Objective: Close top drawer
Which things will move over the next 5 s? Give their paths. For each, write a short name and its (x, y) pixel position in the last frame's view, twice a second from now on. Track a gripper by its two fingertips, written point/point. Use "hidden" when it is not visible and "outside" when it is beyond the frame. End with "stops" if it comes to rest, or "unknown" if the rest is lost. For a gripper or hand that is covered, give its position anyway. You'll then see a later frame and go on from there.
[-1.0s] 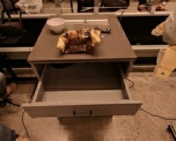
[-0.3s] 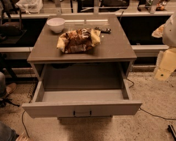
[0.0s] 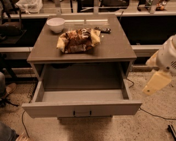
grey top drawer with black handle: (83, 90) (83, 90) (83, 90) (83, 90) (83, 84) (82, 84) (82, 82) (82, 78) (82, 74) (82, 71) (82, 70)
robot gripper with yellow fingers: (147, 63)/(144, 94) (138, 95)/(135, 110) (128, 113)/(127, 123) (117, 117)/(116, 125) (111, 114)/(110, 121) (112, 109)/(111, 115) (115, 99)/(114, 105) (115, 97)/(113, 103) (112, 88)/(109, 93) (109, 80)/(107, 84) (109, 77)/(107, 81)

